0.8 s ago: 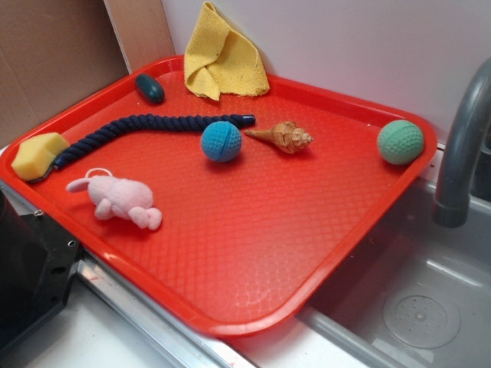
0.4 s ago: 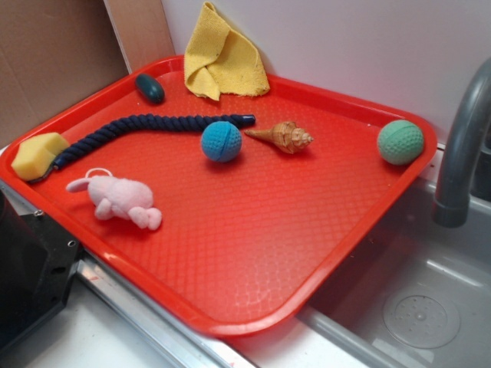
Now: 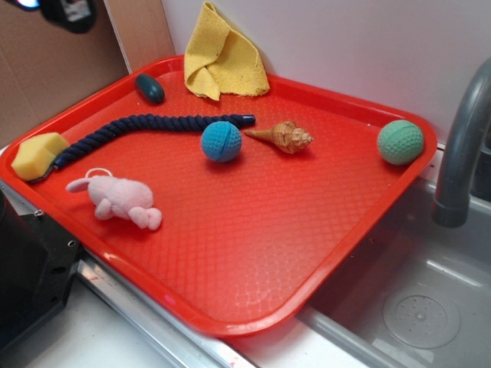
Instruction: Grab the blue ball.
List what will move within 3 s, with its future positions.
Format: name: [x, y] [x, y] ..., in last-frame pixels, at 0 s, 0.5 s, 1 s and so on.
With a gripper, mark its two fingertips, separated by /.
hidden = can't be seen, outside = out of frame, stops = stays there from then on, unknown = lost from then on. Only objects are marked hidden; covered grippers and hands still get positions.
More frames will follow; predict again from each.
blue dimpled ball: [221, 141] [221, 141] [224, 144] [228, 150] [196, 124] [156, 91] [132, 71]
robot's right gripper: [53, 12]/[90, 27] [163, 52]/[200, 73] [207, 112]/[238, 137] [223, 137]/[253, 160] [230, 153]/[258, 178] [217, 137]/[238, 156] [100, 40]/[125, 49]

